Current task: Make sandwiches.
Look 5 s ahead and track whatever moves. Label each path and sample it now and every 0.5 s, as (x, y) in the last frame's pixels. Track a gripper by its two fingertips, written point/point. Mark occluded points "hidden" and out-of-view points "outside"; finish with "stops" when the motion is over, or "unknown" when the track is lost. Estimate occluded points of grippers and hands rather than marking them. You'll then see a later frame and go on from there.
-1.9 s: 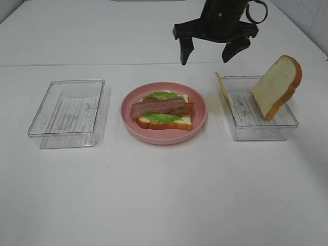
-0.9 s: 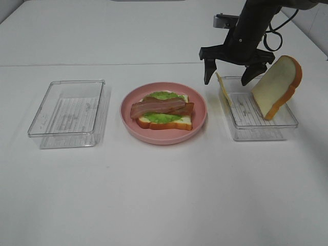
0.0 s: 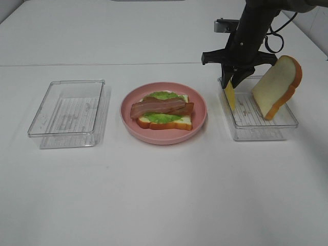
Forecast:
yellow cheese slice: (230, 95) (231, 96) (234, 69) (190, 55) (150, 72) (159, 91) (166, 102) stops
black robot gripper: (224, 88)/(234, 88) (230, 89)/(233, 88) (235, 63)/(238, 62) (194, 47)/(197, 47) (155, 65)/(158, 65) (164, 84)/(167, 84) (158, 83)/(185, 91) (173, 56)/(212, 62) (198, 51)/(240, 55) (227, 62)/(268, 68) (255, 72)/(296, 81)

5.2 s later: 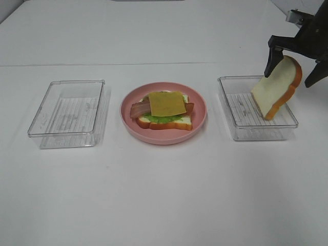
white bread slice: (277, 87) (279, 80) (281, 72) (283, 65) (249, 55) (214, 45) (184, 52) (160, 85) (162, 95) (164, 100) (166, 101)
black robot gripper: (266, 76)/(307, 87) (273, 70)/(305, 76) (279, 63)/(303, 65) (286, 56)/(300, 54) (254, 47)/(268, 48) (222, 37)/(235, 41) (193, 44)/(205, 50) (168, 77)/(179, 83) (170, 88)/(181, 93) (169, 90)/(188, 100) (172, 87)/(194, 100)

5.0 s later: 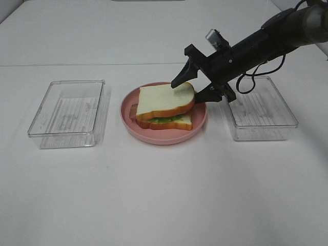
black robot gripper: (172, 87)/(194, 100) (194, 68)/(227, 80) (244, 54)/(286, 60) (278, 47)/(325, 48) outside outside outside outside outside outside outside

